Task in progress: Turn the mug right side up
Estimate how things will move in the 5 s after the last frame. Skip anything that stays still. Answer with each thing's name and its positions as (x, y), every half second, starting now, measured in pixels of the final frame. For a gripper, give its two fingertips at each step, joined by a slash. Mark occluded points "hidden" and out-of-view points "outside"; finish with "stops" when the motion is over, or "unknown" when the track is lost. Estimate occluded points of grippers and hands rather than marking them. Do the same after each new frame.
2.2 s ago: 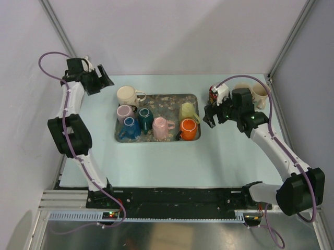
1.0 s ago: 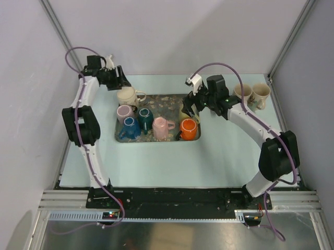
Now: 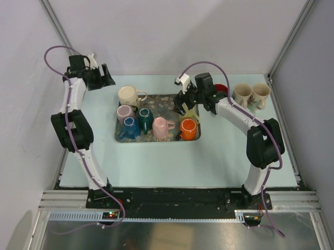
cream floral mug with green interior: (130, 97) (138, 97) (145, 98) (150, 98) (155, 99) (156, 99) (155, 99) (154, 99) (157, 93) (157, 79) (156, 79)
robot's left gripper: (103, 87)/(116, 84) (119, 94)/(129, 91) (140, 94)/(149, 95) (144, 95)/(154, 97) (138, 96)/(148, 97) (137, 99)/(148, 100) (137, 100)/(147, 100) (137, 103)/(147, 103) (132, 99)/(144, 102) (134, 96)/(144, 111) (133, 76)/(143, 91)
robot's right gripper: (173, 110)/(182, 98) (169, 103)/(174, 92) (164, 104)/(167, 93) (167, 107)/(169, 96) (171, 97)/(174, 83) (165, 102)/(166, 91) (167, 112)/(169, 104) (165, 108)/(166, 104) (167, 101)/(168, 100) (162, 90)/(163, 91) (164, 90)/(164, 90)

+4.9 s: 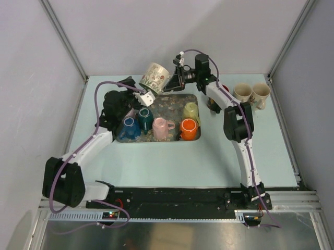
cream floral mug with green interior: (156, 79) (155, 83) (153, 93) (150, 99) (148, 103) (155, 107) (183, 104) (201, 108) (213, 114) (215, 127) (219, 131)
robot's left gripper: (132, 77)/(143, 92) (144, 74)/(145, 75) (141, 83)/(142, 83) (137, 96)/(138, 96) (139, 97)/(139, 98) (142, 91)/(149, 97) (138, 75)/(155, 84) (137, 75)/(154, 83) (139, 77)/(155, 86) (139, 80)/(155, 89) (140, 81)/(156, 90)
robot's right gripper: (164, 89)/(164, 90) (164, 91)/(164, 92) (171, 81)/(174, 79) (166, 112)/(165, 94) (166, 111)/(166, 98) (168, 105)/(168, 102) (199, 108)/(200, 106) (209, 114)/(211, 112) (221, 119)/(223, 118) (222, 131)/(224, 130) (229, 138)/(232, 135)

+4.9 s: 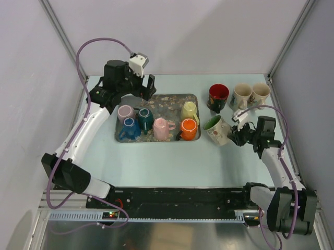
cream floral mug with green interior: (218, 130) (225, 137) (218, 134) (215, 121) stops
pink faceted mug: (162, 128) (162, 128) (162, 128) (162, 128) (162, 128) (162, 128) (162, 128) (160, 129) (158, 129) (159, 120) (162, 100)
robot's left gripper: (140, 81)/(156, 90) (142, 82)/(157, 91) (142, 84)/(158, 92) (141, 86)/(157, 94) (138, 90)/(154, 99) (137, 106)/(149, 120) (128, 113)/(142, 127) (128, 114)/(142, 127) (131, 116)/(144, 129) (131, 114)/(143, 128) (136, 105)/(144, 123)
robot's right gripper: (228, 136)/(231, 134) (231, 153)/(238, 148) (226, 146)/(227, 144) (220, 131)/(223, 130) (218, 126)/(230, 119) (194, 134)/(199, 122) (167, 123)/(168, 113) (168, 133)/(167, 126) (167, 133)/(167, 130) (170, 130)/(170, 128) (168, 102)/(169, 102)

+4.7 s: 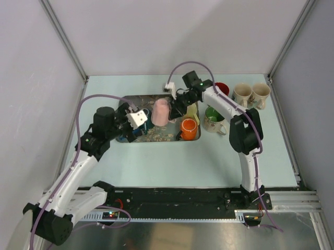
pink faceted mug: (161, 113) (162, 90) (163, 89) (162, 91) (155, 101) (153, 103) (154, 105) (181, 96) (219, 94) (238, 112) (237, 119)
robot's left gripper: (131, 112)/(142, 129) (140, 96)/(149, 114) (150, 87)/(155, 97) (153, 86)/(153, 87) (142, 92)/(143, 93) (142, 101)/(143, 101) (147, 100)/(148, 101) (142, 91)/(157, 99) stops
robot's right gripper: (170, 119)/(170, 117) (167, 99)/(167, 99) (166, 99)/(166, 99) (168, 98)/(167, 99) (176, 108)/(181, 92) (169, 114)/(172, 97) (165, 108)/(165, 100) (179, 107)/(179, 104) (232, 98)/(234, 96) (242, 124)/(244, 124) (241, 126)/(243, 125)

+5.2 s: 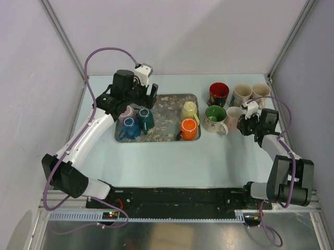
yellow faceted mug: (189, 111) (189, 111) (189, 111) (189, 111) (189, 111) (189, 111) (185, 110) (183, 109) (183, 108) (178, 109) (178, 95)
robot's left gripper: (141, 92)/(156, 99) (141, 94)/(156, 101) (142, 95)/(157, 102) (142, 102)/(156, 111) (134, 105)/(148, 116) (134, 107)/(149, 117) (134, 107)/(149, 118) (135, 107)/(149, 118) (135, 108)/(149, 118) (135, 106)/(149, 117) (144, 100)/(153, 117)
robot's right gripper: (238, 126)/(240, 125) (237, 127)/(241, 125) (236, 130)/(244, 127) (216, 127)/(227, 116) (188, 108)/(196, 101) (183, 109)/(189, 104) (176, 106)/(184, 99) (187, 109)/(195, 102) (187, 116)/(192, 111) (184, 115)/(185, 114) (183, 101)/(183, 101)

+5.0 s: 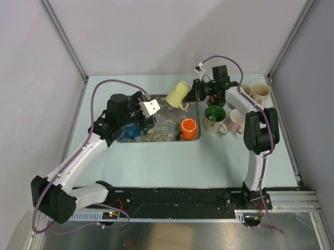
yellow faceted mug: (178, 95) (167, 91) (167, 89) (162, 92) (157, 105) (176, 101) (198, 95) (225, 88) (241, 97) (247, 108) (253, 118)
robot's left gripper: (144, 100)/(153, 117) (152, 82)/(160, 98) (158, 84)/(158, 84) (152, 88)/(152, 89) (147, 102)/(148, 103) (154, 101)/(154, 102) (150, 92)/(163, 103) (146, 89)/(161, 100) (148, 90)/(163, 101) (147, 93)/(162, 104) (146, 94)/(161, 105)
robot's right gripper: (183, 101)/(184, 101) (174, 98)/(174, 98) (175, 96)/(174, 97) (183, 92)/(189, 84) (172, 118)/(174, 99) (170, 110)/(170, 97) (175, 109)/(175, 107) (232, 98)/(234, 96) (264, 124)/(266, 123) (256, 129)/(258, 129) (255, 127)/(257, 127)

